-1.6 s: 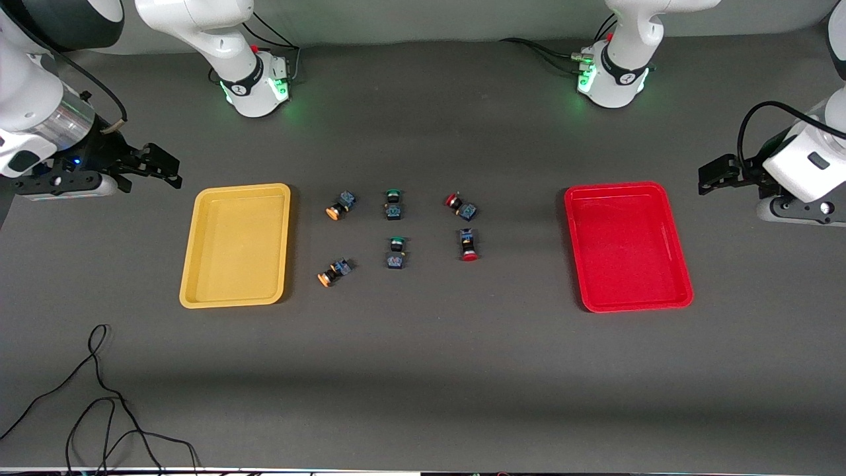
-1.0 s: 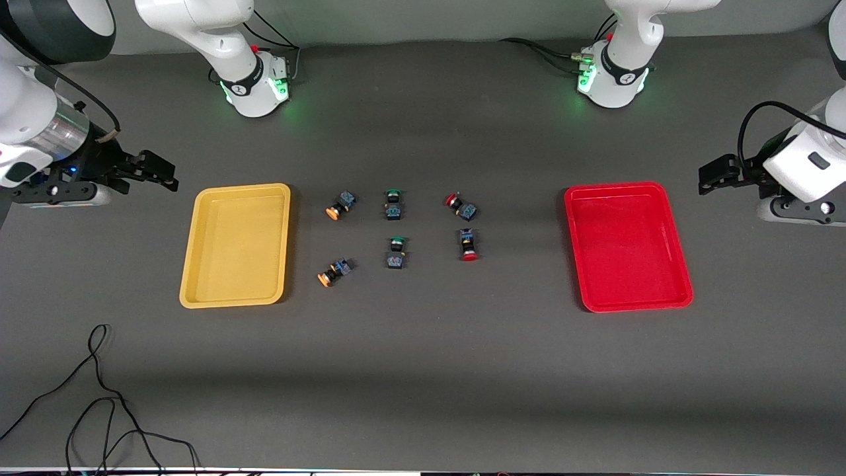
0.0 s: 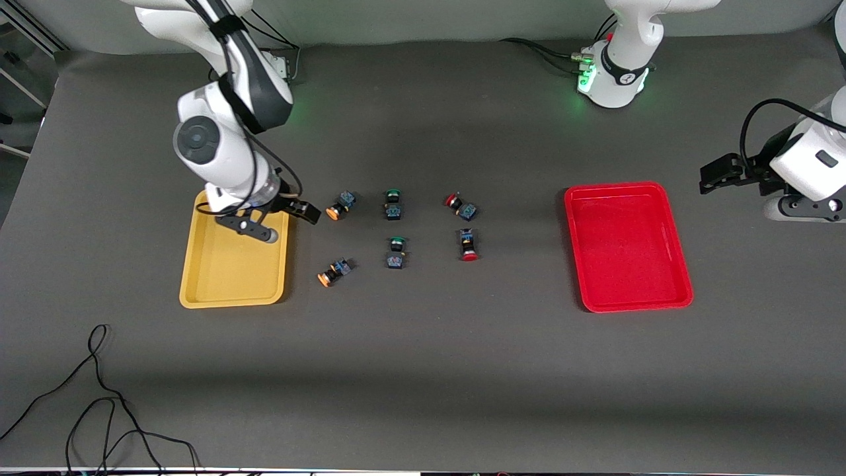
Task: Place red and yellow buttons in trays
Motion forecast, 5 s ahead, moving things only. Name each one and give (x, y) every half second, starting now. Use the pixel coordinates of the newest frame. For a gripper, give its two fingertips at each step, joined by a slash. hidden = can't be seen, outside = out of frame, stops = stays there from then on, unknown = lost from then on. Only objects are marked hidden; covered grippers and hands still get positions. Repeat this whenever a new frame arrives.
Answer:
yellow push button: (341, 205) (341, 205) (341, 205) (328, 206) (294, 210) (261, 213) (244, 216) (240, 218) (242, 219) (242, 219) hidden
red push button: (460, 206) (460, 206) (460, 206) (460, 206) (460, 206) (460, 206) (461, 206) hidden (563, 220) (599, 249) (599, 254)
robot's left gripper: (703, 189)/(758, 190) (614, 185)/(662, 173) (502, 179)/(538, 155) (461, 199)/(490, 177) (454, 217)/(479, 196) (455, 220)/(476, 201) (460, 218)/(470, 208) (491, 221)/(504, 212) (577, 230)/(594, 227) (593, 256)/(609, 256) (590, 258)/(626, 258)
robot's right gripper: (281, 208)/(314, 220) (318, 199)/(347, 212) (324, 201)/(350, 214) (335, 207)/(352, 215) (338, 206)/(350, 211) (253, 217)/(266, 221) (230, 218)/(241, 222) (235, 218)/(248, 222) (224, 225)/(250, 234) (253, 225)/(282, 241) (317, 238)/(343, 258)

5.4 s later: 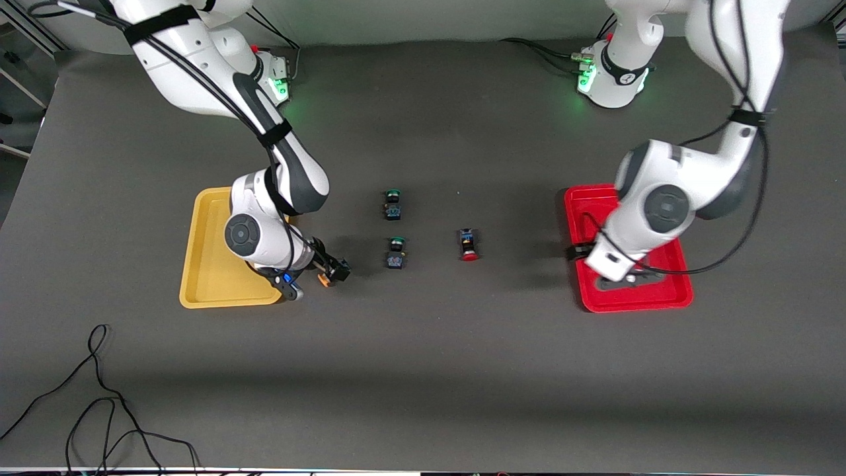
yellow push button: (334, 272) (334, 273) (330, 273) (282, 260) (249, 261) stops
red push button: (468, 245) (468, 245) (468, 245) hidden hidden hidden hidden (649, 257) stops
robot's left gripper: (575, 257)/(613, 250) (485, 252)/(521, 244) (446, 237)/(479, 231) (455, 239)/(468, 236) (475, 246)/(487, 242) (564, 245)/(577, 243) (639, 245)/(652, 244) (637, 248)/(663, 247) (663, 236)/(705, 235) (702, 189)/(754, 191) (693, 185)/(747, 189)
robot's right gripper: (321, 249)/(344, 270) (327, 256)/(346, 273) (333, 263)/(341, 270) (281, 251)/(291, 259) (250, 251)/(259, 256) (245, 255)/(254, 260) (244, 254)/(257, 262) (226, 254)/(253, 268) (176, 218)/(211, 225) (147, 179)/(188, 177) (126, 173)/(172, 171)

